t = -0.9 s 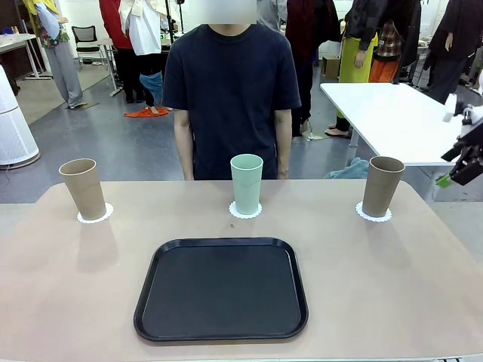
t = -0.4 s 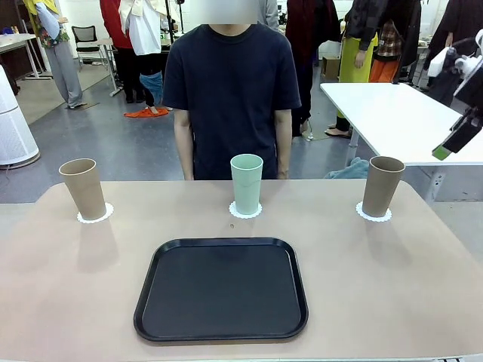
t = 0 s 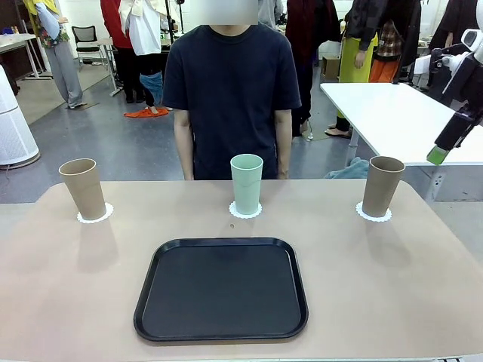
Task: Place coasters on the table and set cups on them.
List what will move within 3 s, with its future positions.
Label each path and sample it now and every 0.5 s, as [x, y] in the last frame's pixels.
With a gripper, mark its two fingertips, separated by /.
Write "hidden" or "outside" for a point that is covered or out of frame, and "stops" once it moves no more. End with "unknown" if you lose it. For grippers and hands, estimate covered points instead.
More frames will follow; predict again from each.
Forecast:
robot's right gripper: [452, 146]/[433, 161] [453, 142]/[434, 158] [453, 142]/[434, 158] [452, 143]/[434, 158] [481, 154]/[458, 154] outside outside

